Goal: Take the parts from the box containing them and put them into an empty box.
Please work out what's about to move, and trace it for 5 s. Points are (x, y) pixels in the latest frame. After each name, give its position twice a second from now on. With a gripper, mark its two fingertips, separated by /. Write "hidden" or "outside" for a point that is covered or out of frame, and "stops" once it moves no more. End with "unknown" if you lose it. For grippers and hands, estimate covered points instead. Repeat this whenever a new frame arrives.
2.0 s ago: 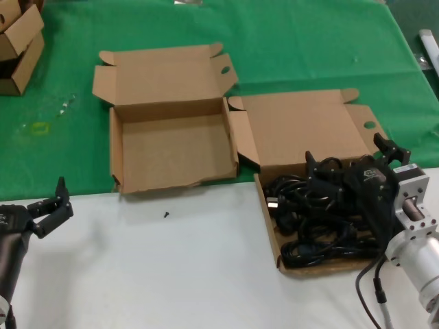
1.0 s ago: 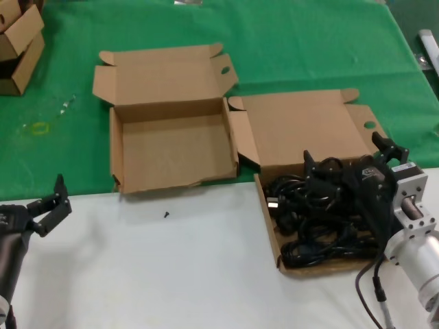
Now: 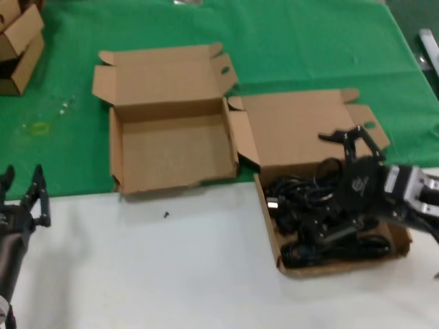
black bundled power cord: (321, 191) (321, 191) (321, 191) (321, 191) (321, 190) (322, 190) (318, 166) (283, 131) (221, 122) (173, 123) (168, 127)
robot's left gripper: (17, 171)/(46, 169) (27, 169)/(37, 169) stops
robot's right gripper: (297, 208)/(323, 138) (356, 226)/(338, 158) (354, 214)/(333, 153) (348, 209)/(331, 159) (338, 204)/(328, 172) (334, 195)/(331, 185) (335, 174)/(333, 163) (293, 133)/(293, 122) (225, 126)/(225, 115) (181, 128)/(180, 118) (173, 128)/(171, 119)

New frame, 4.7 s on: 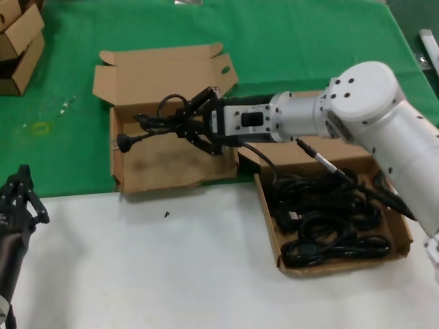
black bundled power cord: (167, 124) (169, 129) (171, 133) stops
robot's left gripper: (30, 169)/(34, 169) (30, 169)/(34, 169) (30, 169)/(34, 169) (30, 169)/(34, 169) (30, 169)/(34, 169) (29, 169)/(35, 169) (25, 169)/(39, 169) (11, 173)/(51, 170) outside/(62, 174) outside/(67, 177) outside/(68, 177)
robot's right gripper: (175, 128)/(174, 118) (174, 132)/(173, 123) (178, 134)/(176, 120) (180, 127)/(177, 96) (203, 129)/(201, 79) (219, 143)/(219, 79) (215, 145)/(227, 80) (219, 146)/(249, 85) (236, 146)/(282, 95) (265, 148)/(322, 111) (302, 153)/(367, 133)

